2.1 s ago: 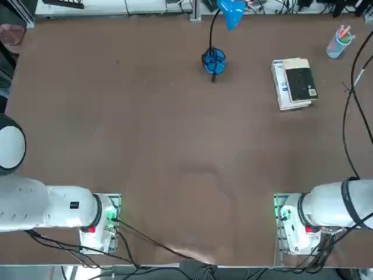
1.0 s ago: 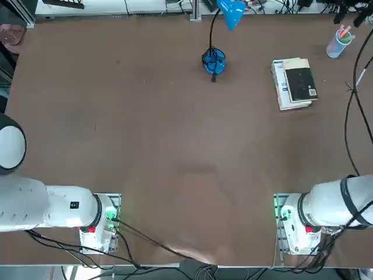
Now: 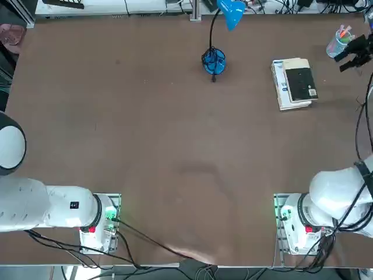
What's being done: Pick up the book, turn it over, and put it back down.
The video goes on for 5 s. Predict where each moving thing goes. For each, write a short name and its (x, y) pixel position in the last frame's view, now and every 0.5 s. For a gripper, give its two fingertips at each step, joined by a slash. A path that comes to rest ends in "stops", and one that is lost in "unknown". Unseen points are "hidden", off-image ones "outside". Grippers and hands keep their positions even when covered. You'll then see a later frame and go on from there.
dark-covered book: (300, 80) (300, 80) (300, 80) (300, 80) (300, 80) (300, 80) (302, 79) (309, 74) (315, 69) (332, 51) (333, 37)
right gripper: (335, 60)/(341, 71) (326, 70)/(327, 82) (319, 78)/(318, 89) (318, 78)/(317, 89) (315, 77)/(315, 88) (312, 76)/(313, 86) (312, 74)/(314, 83) (319, 68)/(321, 75) (325, 62)/(328, 66) (340, 41)/(342, 43) (338, 29)/(341, 30)

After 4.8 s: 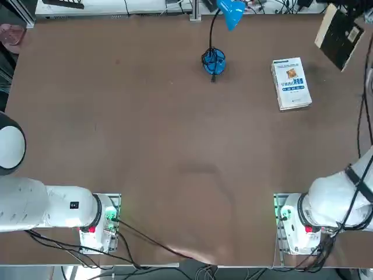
dark-covered book: (339, 37) (326, 36) (288, 52) (289, 61) (289, 70) (289, 74) stops
right gripper: (346, 25)/(349, 27) (330, 33)/(333, 34) (290, 48)/(293, 50) (288, 61)/(291, 62) (287, 73)/(289, 74) (285, 78)/(288, 79) (284, 79)/(287, 80) (284, 80)/(287, 81) (283, 80)/(286, 81) (283, 80)/(286, 81) (282, 78)/(285, 79)

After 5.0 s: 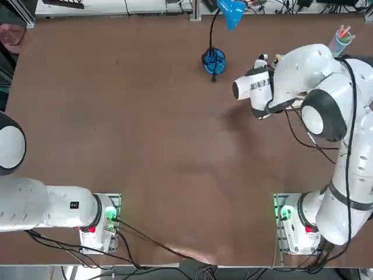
right gripper: (282, 78)/(285, 79) (280, 77)/(282, 79) (280, 77)/(282, 79) (281, 76)/(282, 79) (281, 76)/(282, 80) (281, 75)/(282, 81) (280, 73)/(282, 81) (278, 69)/(282, 76) (276, 58)/(284, 63) (274, 41)/(288, 43) (289, 32)/(306, 32)

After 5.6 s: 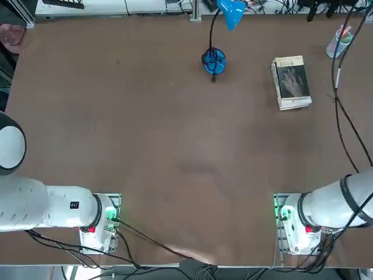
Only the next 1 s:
right gripper: (309, 21)/(328, 17) (321, 19)/(342, 15) (327, 17)/(349, 13)

